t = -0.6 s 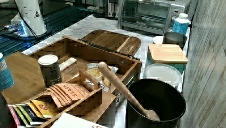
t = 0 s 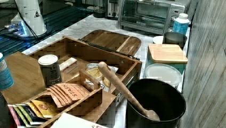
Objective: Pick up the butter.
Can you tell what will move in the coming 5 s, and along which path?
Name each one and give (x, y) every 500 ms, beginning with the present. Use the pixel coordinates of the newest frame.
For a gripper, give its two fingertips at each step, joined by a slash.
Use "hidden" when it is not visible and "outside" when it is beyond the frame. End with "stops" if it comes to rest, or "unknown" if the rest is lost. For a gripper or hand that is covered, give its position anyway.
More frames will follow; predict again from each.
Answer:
black robot gripper: outside outside outside (98, 25)/(72, 16) (87, 35)/(63, 27) (81, 49)/(59, 39) (75, 62)/(55, 52) (72, 69)/(54, 59) (72, 73)/(55, 63) (71, 73)/(57, 65) (69, 73)/(59, 67)

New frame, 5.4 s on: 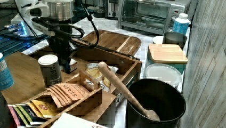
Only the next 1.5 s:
stick of butter: (65, 67) (63, 55) (72, 30) (92, 7)
black robot gripper: (67, 73)/(61, 68) (68, 60)/(61, 55) (79, 35)/(72, 30) (99, 10)/(92, 6)

